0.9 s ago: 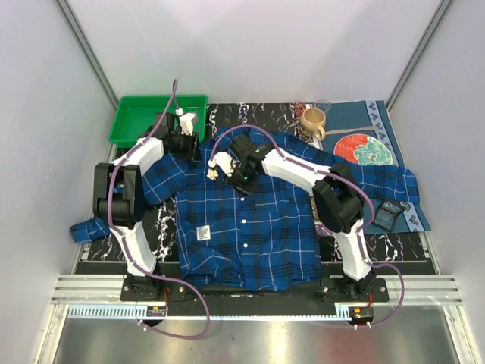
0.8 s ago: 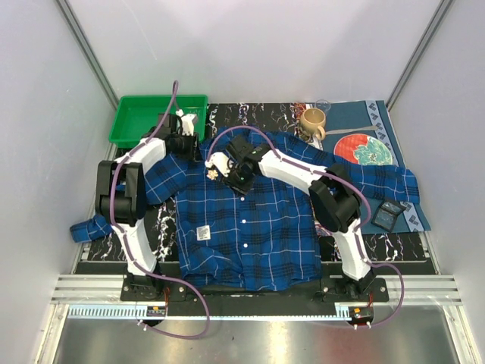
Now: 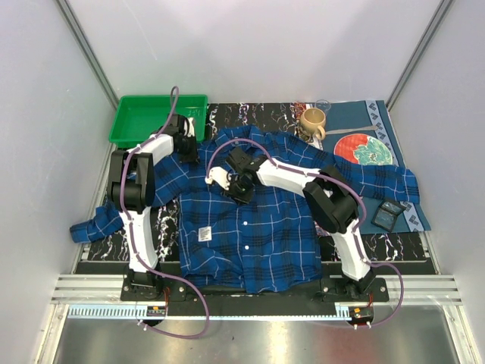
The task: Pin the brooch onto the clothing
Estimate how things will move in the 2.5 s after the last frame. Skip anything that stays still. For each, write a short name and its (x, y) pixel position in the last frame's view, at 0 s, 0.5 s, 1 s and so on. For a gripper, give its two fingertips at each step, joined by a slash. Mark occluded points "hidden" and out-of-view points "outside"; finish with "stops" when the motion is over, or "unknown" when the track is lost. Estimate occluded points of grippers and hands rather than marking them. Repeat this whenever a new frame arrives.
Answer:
left gripper: (197, 162)/(191, 162) (201, 161)/(194, 162) (193, 164)/(186, 166) (177, 178)/(170, 181) (169, 170)/(162, 173) (168, 163)/(159, 165)
right gripper: (230, 197)/(243, 203) (231, 189)/(244, 196) (249, 173)/(262, 181) (276, 164)/(287, 174) (280, 158)/(291, 170) (306, 145)/(313, 157)

